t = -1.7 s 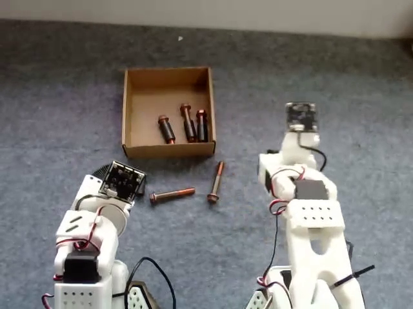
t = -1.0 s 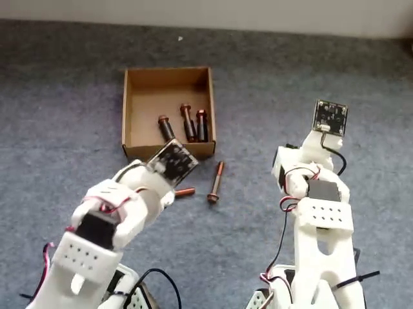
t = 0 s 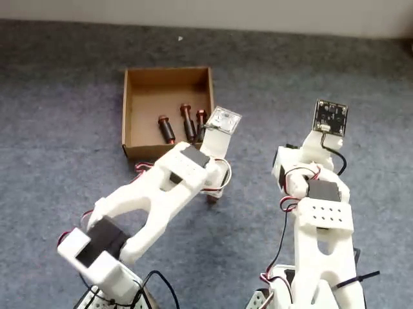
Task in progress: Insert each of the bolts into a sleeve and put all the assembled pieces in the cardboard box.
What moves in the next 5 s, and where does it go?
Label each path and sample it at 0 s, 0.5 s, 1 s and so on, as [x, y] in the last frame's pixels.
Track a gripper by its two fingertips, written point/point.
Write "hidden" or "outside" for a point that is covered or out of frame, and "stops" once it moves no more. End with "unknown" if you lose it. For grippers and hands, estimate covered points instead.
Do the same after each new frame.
copper bolt: [216, 183] [217, 184] [217, 185] [213, 186] [189, 188] [165, 189] [188, 186] [199, 187] stops
left gripper: [204, 178]/[219, 182] [207, 180]/[220, 183] [211, 182]/[221, 184] [208, 183]/[216, 184] [181, 185]/[188, 183] [154, 187]/[160, 181] [153, 190]/[193, 171] [151, 187]/[199, 177] [155, 179]/[204, 175] [164, 177]/[204, 173] [175, 179]/[202, 177]

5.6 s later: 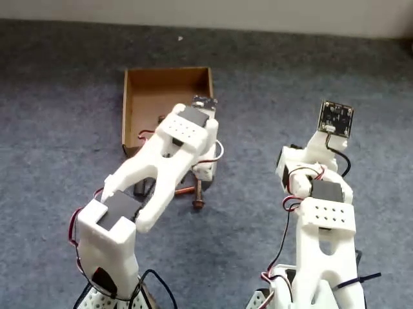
copper bolt: [172, 195] [172, 195] [172, 195] hidden [170, 182] [175, 177] [174, 183] [168, 185] [156, 182] [159, 185] [161, 187]
left gripper: [187, 180]/[197, 183] [179, 181]/[188, 196] [174, 183]/[181, 205] [173, 186]/[179, 196] [170, 178]/[177, 185] [172, 173]/[179, 177] [168, 180]/[175, 178] [160, 184]/[166, 178] [147, 185]/[150, 176] [145, 185]/[157, 171] [142, 186]/[165, 168]

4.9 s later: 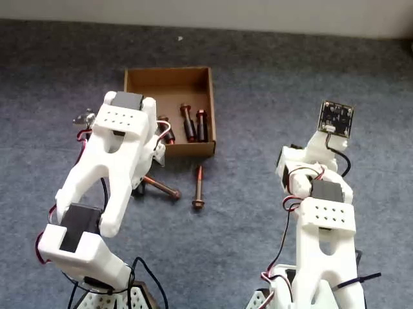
black sleeve: [296, 150] [296, 150] [296, 150] [296, 149] [297, 148] [297, 148] [297, 148] [297, 148] [291, 150] [283, 152] [273, 156]
left gripper: [143, 185]/[163, 167] [140, 187]/[170, 172] [139, 179]/[180, 180] [142, 170]/[173, 185] [147, 163]/[155, 189] [160, 172]/[163, 200] [170, 182]/[171, 200] [170, 179]/[171, 189] [169, 171]/[171, 178] [168, 163]/[173, 168] [166, 155]/[174, 158]
right gripper: [288, 151]/[301, 154] [288, 151]/[301, 154] [288, 151]/[301, 154] [289, 151]/[302, 153] [290, 149]/[303, 152] [290, 149]/[303, 152] [290, 149]/[303, 152] [290, 149]/[303, 152] [284, 151]/[297, 153] [276, 154]/[289, 155] [265, 157]/[279, 157]

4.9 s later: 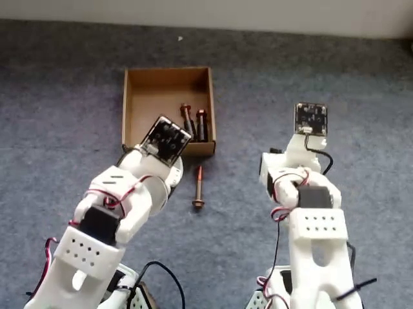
copper bolt: hidden hidden [167, 152] [170, 148] [175, 145] [172, 138] [172, 136] [175, 136] [177, 140] [180, 144] [187, 151]
black sleeve: [276, 154] [252, 166] [228, 176] [207, 182] [192, 177] [189, 176] [186, 178] [183, 183] [185, 182] [187, 180] hidden
left gripper: [166, 155]/[174, 158] [162, 154]/[171, 157] [161, 150]/[172, 155] [163, 147]/[176, 152] [168, 145]/[181, 149] [165, 138]/[180, 142] [164, 136]/[179, 139] [166, 137]/[182, 140] [169, 140]/[185, 145] [173, 144]/[188, 148] [180, 151]/[194, 156]
right gripper: [268, 156]/[283, 156] [242, 165]/[259, 162] [218, 175]/[234, 169] [196, 182]/[212, 173] [182, 178]/[197, 166] [179, 177]/[193, 165] [175, 180]/[190, 167] [172, 186]/[185, 171] [174, 185]/[188, 171] [177, 182]/[192, 169] [183, 176]/[198, 164]

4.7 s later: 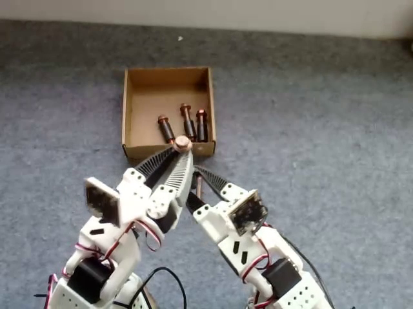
copper bolt: [183, 146] [190, 155] [194, 161] [200, 165] [204, 165] [205, 165] [208, 161] [205, 142] [196, 123] hidden hidden
black sleeve: [190, 177] hidden [194, 174] [196, 173] [198, 171] [199, 170] [202, 165] [200, 145] [191, 127] hidden hidden
left gripper: [176, 146]/[190, 151] [182, 153]/[197, 159] [187, 159]/[201, 166] [184, 158]/[204, 172] [155, 161]/[180, 174] [110, 168]/[135, 174] [83, 173]/[104, 175] [82, 174]/[97, 175] [79, 174]/[94, 175] [73, 175]/[88, 176] [61, 176]/[75, 176]
right gripper: [181, 178]/[195, 166] [185, 174]/[199, 163] [187, 173]/[202, 162] [189, 171]/[207, 161] [191, 169]/[211, 160] [192, 166]/[212, 158] [195, 160]/[214, 152] [193, 142]/[211, 131] [181, 123]/[200, 112] [176, 121]/[196, 111] [173, 120]/[194, 110]

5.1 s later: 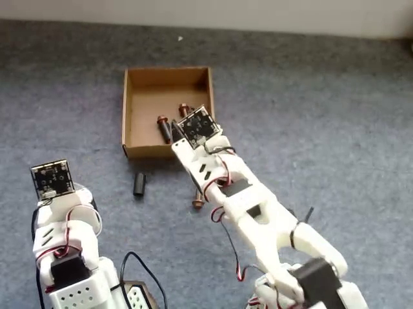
black sleeve: [139, 185] [139, 185] hidden hidden hidden [158, 171] [175, 158] hidden hidden hidden hidden
left gripper: [54, 178]/[68, 177] [30, 185]/[43, 182] [30, 185]/[43, 182] [30, 185]/[43, 182] [30, 185]/[43, 182] [30, 185]/[43, 182] [30, 185]/[43, 182] [40, 183]/[53, 181] [90, 172]/[104, 174] [140, 162]/[155, 167] [169, 161]/[194, 171]
right gripper: [174, 120]/[195, 109] [148, 154]/[169, 144] [134, 178]/[156, 173] [138, 178]/[157, 173] [143, 177]/[158, 174] [152, 171]/[165, 169] [176, 156]/[189, 155] [212, 150]/[225, 150] [255, 149]/[266, 153] [297, 148]/[308, 156] [303, 147]/[312, 156]

